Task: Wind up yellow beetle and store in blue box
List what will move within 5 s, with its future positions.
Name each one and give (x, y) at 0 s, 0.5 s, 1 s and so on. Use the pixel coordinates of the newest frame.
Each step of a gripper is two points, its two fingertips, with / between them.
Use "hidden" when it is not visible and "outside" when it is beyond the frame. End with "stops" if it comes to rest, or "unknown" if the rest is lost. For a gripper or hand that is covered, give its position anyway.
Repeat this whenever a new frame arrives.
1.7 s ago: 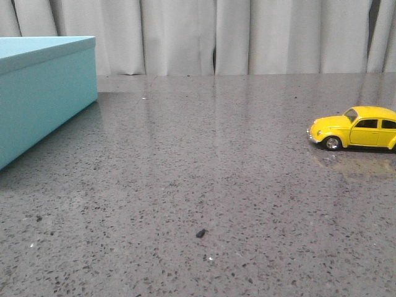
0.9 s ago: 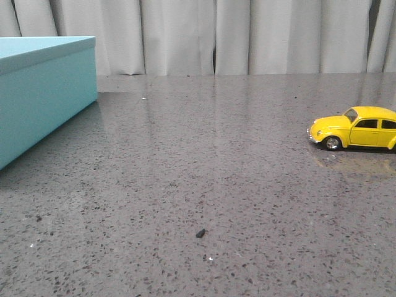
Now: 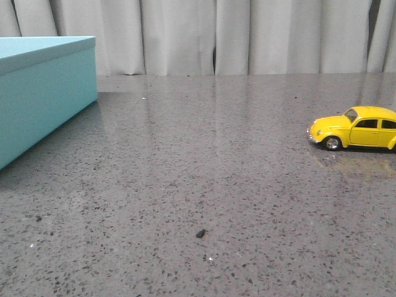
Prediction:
right gripper: outside outside outside outside outside outside outside (395, 80)/(390, 75) (380, 99)/(369, 94) (377, 104)/(367, 99) (375, 109)/(366, 105)

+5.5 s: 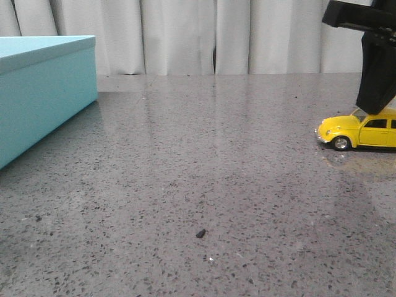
yellow toy beetle car: (369, 129) (391, 132) hidden (287, 126) (179, 121) (107, 118) stops
left gripper: outside outside outside outside outside outside outside (78, 61)/(87, 39) (89, 75)/(101, 54) (102, 101)/(116, 80) (108, 120)/(122, 100)

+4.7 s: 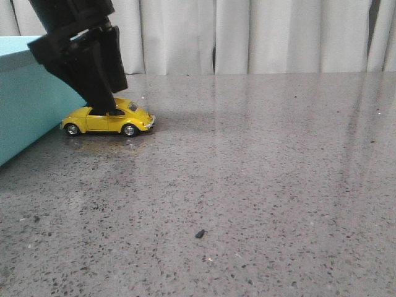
left gripper: (106, 111)/(121, 90) (110, 126)/(123, 106) outside outside outside outside outside outside outside outside outside

